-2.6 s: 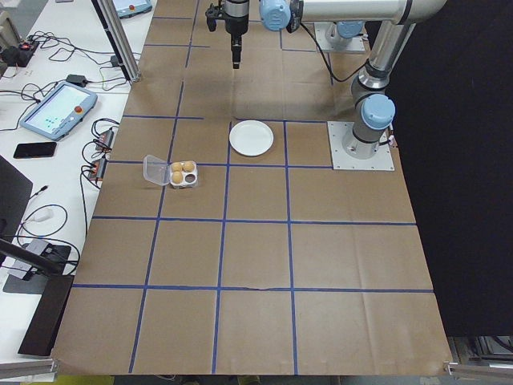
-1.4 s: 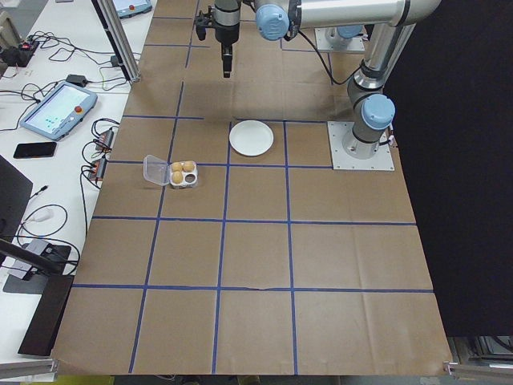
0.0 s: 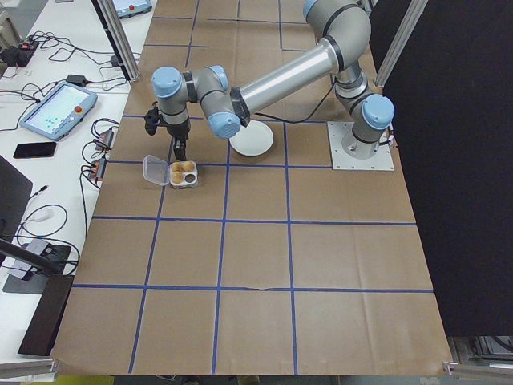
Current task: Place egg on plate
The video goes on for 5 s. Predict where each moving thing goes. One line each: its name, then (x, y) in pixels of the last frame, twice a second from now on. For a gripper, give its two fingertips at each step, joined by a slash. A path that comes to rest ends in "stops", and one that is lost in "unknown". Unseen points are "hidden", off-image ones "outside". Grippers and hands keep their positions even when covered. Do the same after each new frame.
brown egg: (188, 167) (188, 167) (188, 167) (188, 167) (188, 167) (189, 164) (190, 156) (206, 147) (228, 138) (251, 130) (243, 132)
robot's left gripper: (184, 159)/(186, 139) (188, 173)/(191, 155) (189, 175)/(191, 161) (188, 174)/(189, 160) (187, 172)/(188, 163) (187, 170)/(188, 165) (187, 160)/(188, 155) (210, 137)/(210, 132) (246, 130)/(245, 125) (252, 138)/(249, 122) (246, 131)/(244, 114)

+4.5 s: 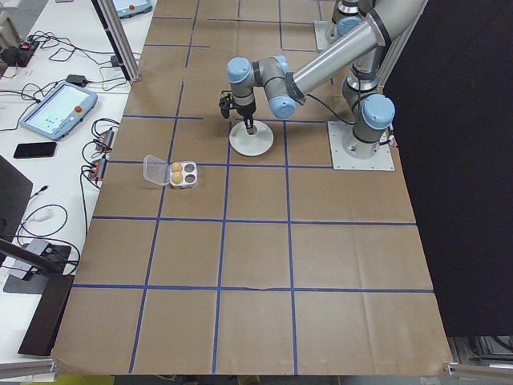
brown egg: (252, 129) (242, 133) (236, 135) (236, 134) (236, 133) (236, 133) (236, 133) (236, 133) (236, 133) hidden hidden
robot's left gripper: (252, 139)/(249, 122) (246, 130)/(243, 113) (240, 102)/(237, 85) (219, 96)/(218, 78) (181, 135)/(181, 115) (169, 161)/(171, 141) (166, 168)/(177, 149) (164, 170)/(184, 155) (163, 169)/(186, 161) (165, 174)/(187, 166) (167, 178)/(189, 171)

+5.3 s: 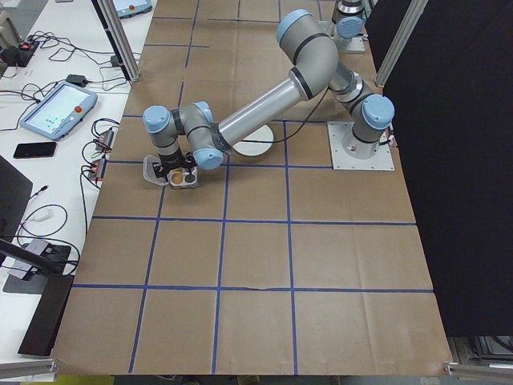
brown egg: (177, 177) (177, 177) (177, 177) (177, 177) (176, 175) (196, 162) (229, 141) (250, 130) stops
robot's left gripper: (169, 181)/(189, 174) (171, 181)/(186, 177) (172, 180)/(182, 177) (173, 179)/(181, 176) (170, 174)/(178, 172) (185, 156)/(191, 152) (231, 134)/(233, 129) (253, 137)/(254, 128) (252, 142)/(254, 125) (238, 132)/(239, 115) (221, 131)/(220, 113)

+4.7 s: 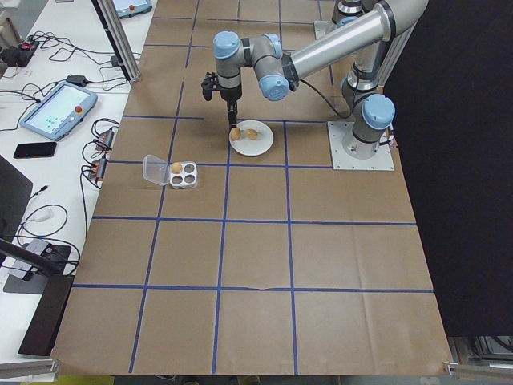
brown egg: (176, 168) (176, 168) (176, 168) (176, 168) (176, 168) (176, 168) (176, 167) (191, 152) (213, 131) (231, 131) (247, 139)
robot's left gripper: (234, 128)/(234, 111) (211, 137)/(210, 119) (177, 162)/(178, 143) (172, 176)/(174, 158) (174, 177)/(176, 163) (175, 174)/(176, 165) (175, 171)/(176, 166) (178, 157)/(178, 152) (212, 131)/(212, 127) (247, 139)/(246, 130) (250, 142)/(248, 126)

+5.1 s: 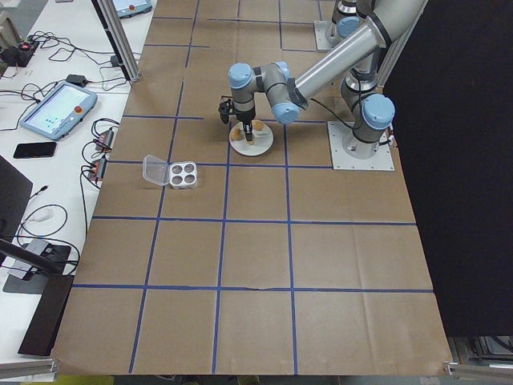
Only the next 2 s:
robot's left gripper: (249, 141)/(247, 124) (250, 119)/(247, 102) (246, 88)/(242, 72) (239, 71)/(237, 55) (241, 67)/(239, 52)

